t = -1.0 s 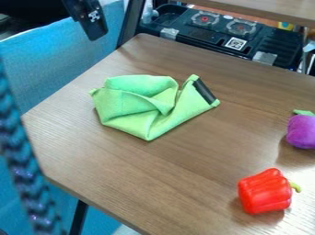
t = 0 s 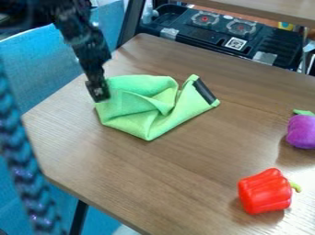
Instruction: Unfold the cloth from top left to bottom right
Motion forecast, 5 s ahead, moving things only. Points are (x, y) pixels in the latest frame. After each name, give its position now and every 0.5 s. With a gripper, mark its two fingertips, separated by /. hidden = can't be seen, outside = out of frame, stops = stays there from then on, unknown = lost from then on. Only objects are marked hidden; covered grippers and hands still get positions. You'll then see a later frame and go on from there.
green cloth: (152, 105) (161, 103) (177, 98) (202, 91) (218, 89) (209, 95) (168, 101) (136, 104) (166, 99) (195, 92) (213, 88)
black robot gripper: (102, 100)/(91, 80) (122, 108)/(109, 89) (145, 109)/(127, 88) (175, 105)/(156, 84) (193, 103)/(173, 83) (182, 110)/(162, 89) (138, 116)/(118, 95) (108, 119)/(89, 97) (141, 115)/(120, 94) (172, 108)/(150, 89) (191, 105)/(168, 86)

